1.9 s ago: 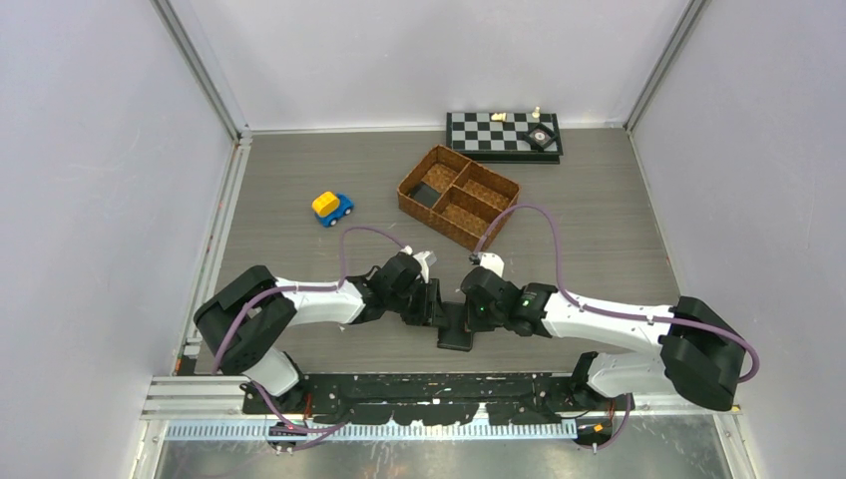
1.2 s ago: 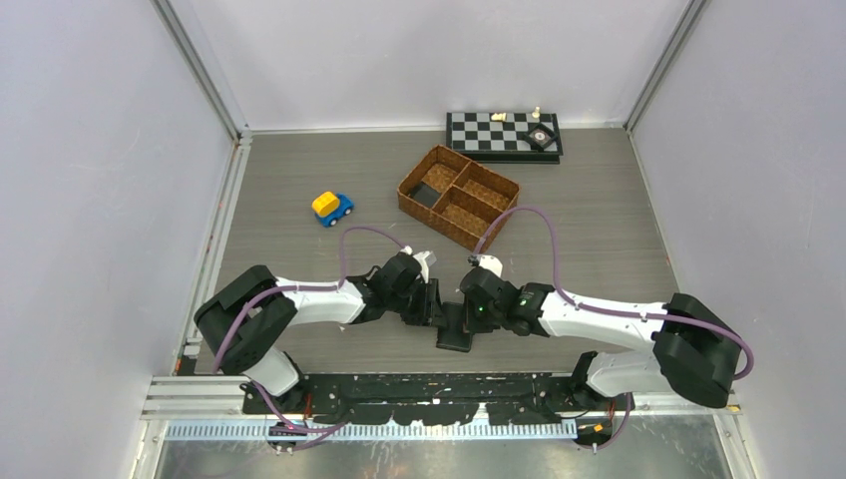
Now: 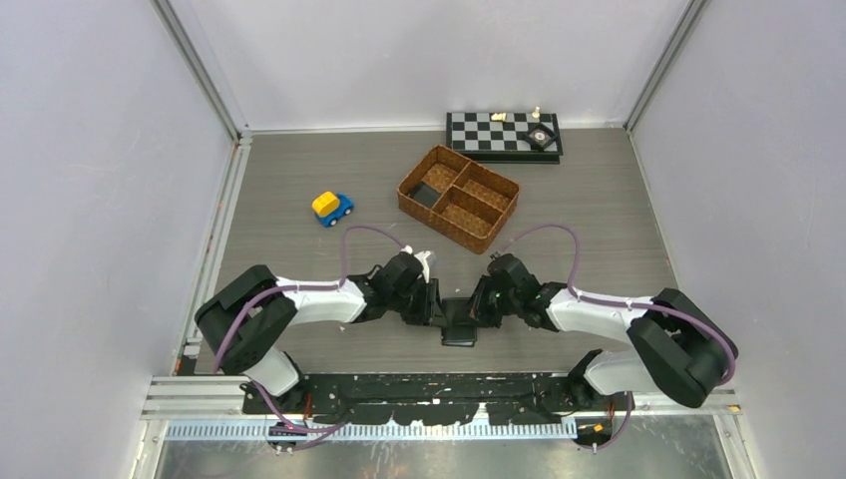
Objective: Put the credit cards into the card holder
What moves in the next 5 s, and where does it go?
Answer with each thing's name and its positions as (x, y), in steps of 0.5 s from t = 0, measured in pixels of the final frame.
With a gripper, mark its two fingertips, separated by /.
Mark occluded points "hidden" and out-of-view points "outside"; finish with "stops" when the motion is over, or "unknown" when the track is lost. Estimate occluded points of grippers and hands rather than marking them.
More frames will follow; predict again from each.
black leather card holder: (459, 322) (459, 322) (458, 322) (455, 320) (455, 317) (473, 316) (471, 316) (460, 310) (442, 300) stops
robot's left gripper: (439, 323)/(447, 323) (431, 315)/(440, 315) (427, 305)/(435, 304) (416, 294)/(426, 293) (398, 276)/(411, 273) (420, 299)/(434, 298) (441, 302)/(454, 300) (424, 296)/(437, 293) (407, 290)/(420, 288) (415, 298)/(427, 295) (417, 299)/(428, 296)
robot's right gripper: (458, 320)/(458, 320) (457, 320)/(457, 320) (453, 323)/(453, 323) (443, 320)/(443, 320) (437, 309)/(438, 310) (473, 289)/(499, 298) (480, 315)/(504, 325) (459, 303)/(472, 309) (445, 284)/(467, 287) (453, 290)/(467, 288) (455, 285)/(461, 284)

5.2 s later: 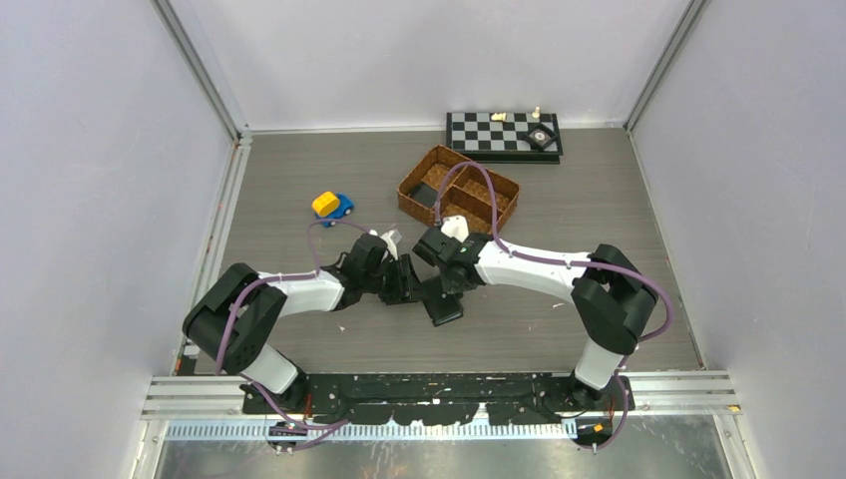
robot's right gripper: (457, 285)/(461, 284) (459, 285)/(459, 285) (455, 291)/(455, 291) (453, 289)/(453, 289) (448, 294)/(448, 294) stops

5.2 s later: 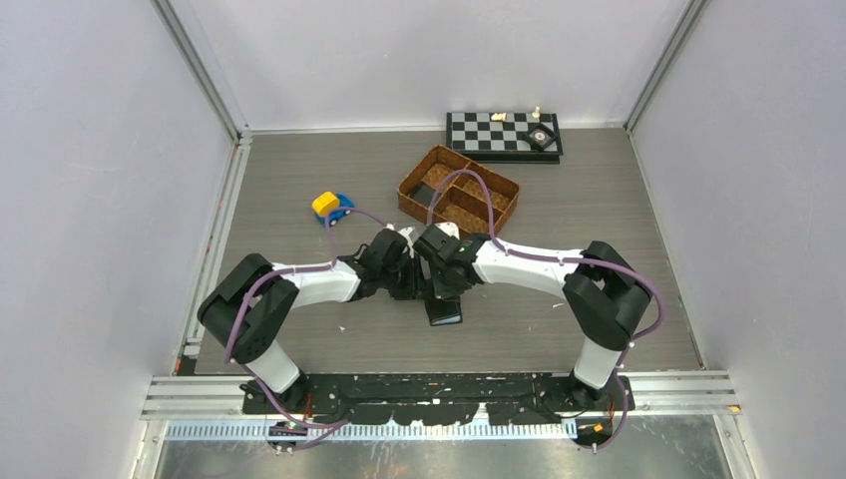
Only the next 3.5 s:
robot's left gripper: (428, 297)/(431, 297) (428, 297)/(431, 297) (428, 297)/(431, 297) (428, 297)/(431, 297) (428, 297)/(431, 297) (413, 284)/(432, 281) (356, 240)/(381, 231) (294, 192)/(329, 188)
robot's right gripper: (443, 296)/(443, 296) (443, 297)/(443, 297) (443, 298)/(443, 298) (443, 299)/(443, 299) (442, 297)/(442, 297) (436, 301)/(452, 298) (502, 240)/(527, 248) (562, 203)/(590, 215)

